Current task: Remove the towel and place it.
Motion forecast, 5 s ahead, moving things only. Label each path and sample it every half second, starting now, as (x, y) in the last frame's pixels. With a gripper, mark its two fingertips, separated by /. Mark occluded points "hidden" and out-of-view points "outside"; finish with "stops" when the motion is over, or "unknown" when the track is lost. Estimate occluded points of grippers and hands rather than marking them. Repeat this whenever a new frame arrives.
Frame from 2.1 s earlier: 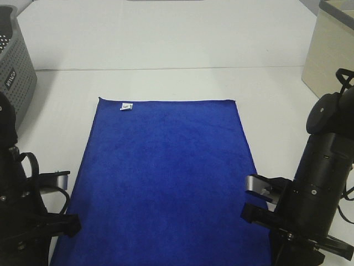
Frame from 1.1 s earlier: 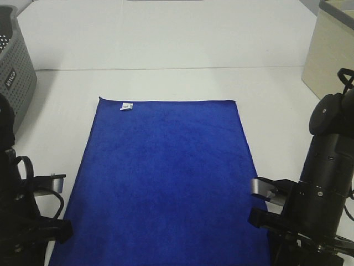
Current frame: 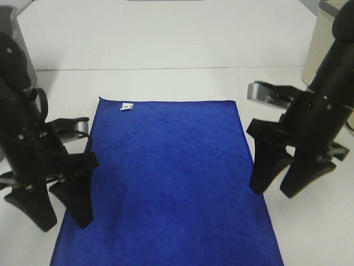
left gripper: (49, 229)/(86, 226) (28, 123)/(64, 125) (34, 94)/(67, 93) (57, 99)/(86, 94) (77, 106)/(102, 100) (81, 109)/(106, 103) (81, 111)/(106, 105) (84, 111)/(108, 106) (101, 111)/(118, 108) (116, 109)/(123, 108) (118, 105)/(121, 104)
right gripper: (256, 192)/(288, 195) (272, 96)/(301, 105) (278, 69)/(306, 78) (265, 78)/(291, 86) (251, 93)/(275, 101) (243, 102)/(265, 110) (236, 103)/(256, 111) (229, 103)/(249, 111) (225, 105)/(240, 111) (225, 107)/(233, 109) (227, 104)/(230, 105)

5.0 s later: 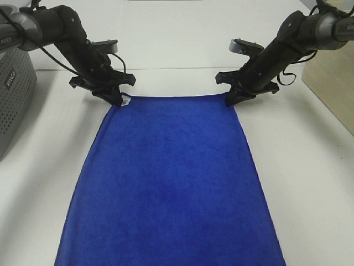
blue towel: (170, 190) (170, 175) (169, 166) (166, 167) (166, 169) (166, 172) stops
left gripper: (118, 105)/(121, 104) (121, 68)/(125, 66) (124, 47)/(129, 44) (128, 48)/(133, 45) (131, 56)/(135, 52) (132, 66)/(137, 63) (131, 68)/(136, 65) (123, 70)/(135, 63) outside outside outside
right gripper: (227, 104)/(230, 105) (227, 65)/(230, 67) (224, 40)/(227, 43) (214, 39)/(220, 45) (210, 48)/(216, 54) (208, 61)/(214, 66) (207, 64)/(213, 70) (206, 66)/(217, 71) outside outside outside

